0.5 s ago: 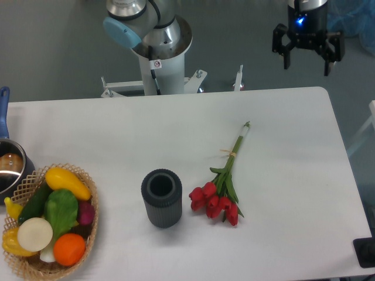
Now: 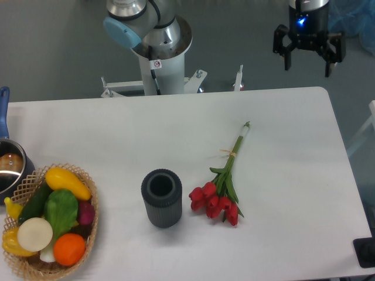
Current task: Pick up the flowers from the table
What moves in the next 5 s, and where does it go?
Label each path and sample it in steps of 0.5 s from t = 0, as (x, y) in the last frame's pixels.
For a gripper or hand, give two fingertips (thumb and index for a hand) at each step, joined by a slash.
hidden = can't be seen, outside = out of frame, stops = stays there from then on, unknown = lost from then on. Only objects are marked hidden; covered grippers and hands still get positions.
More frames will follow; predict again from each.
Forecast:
dark grey ribbed vase: (162, 198) (162, 198) (162, 198) (158, 198) (145, 196) (141, 196) stops
human hand: outside outside (147, 271)/(175, 256) (143, 225)/(182, 207) outside outside outside outside outside outside outside
gripper: (326, 74)/(289, 69) (324, 83)/(287, 77) (313, 102)/(278, 94) (273, 132)/(244, 117) (265, 143)/(238, 127) (251, 162)/(226, 144) (245, 168)/(221, 150) (242, 172)/(217, 155) (243, 174)/(219, 158) (240, 173)/(217, 157) (234, 171)/(224, 164)

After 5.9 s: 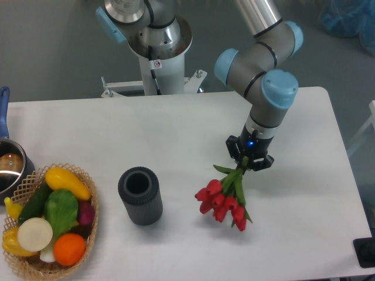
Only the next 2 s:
bunch of red tulips: (232, 187) (244, 194) (253, 191) (267, 176) (280, 167)
gripper: (242, 171)/(239, 169) (257, 177)/(254, 176) (253, 178)/(249, 176) (265, 164)/(261, 163) (275, 159)/(271, 158)

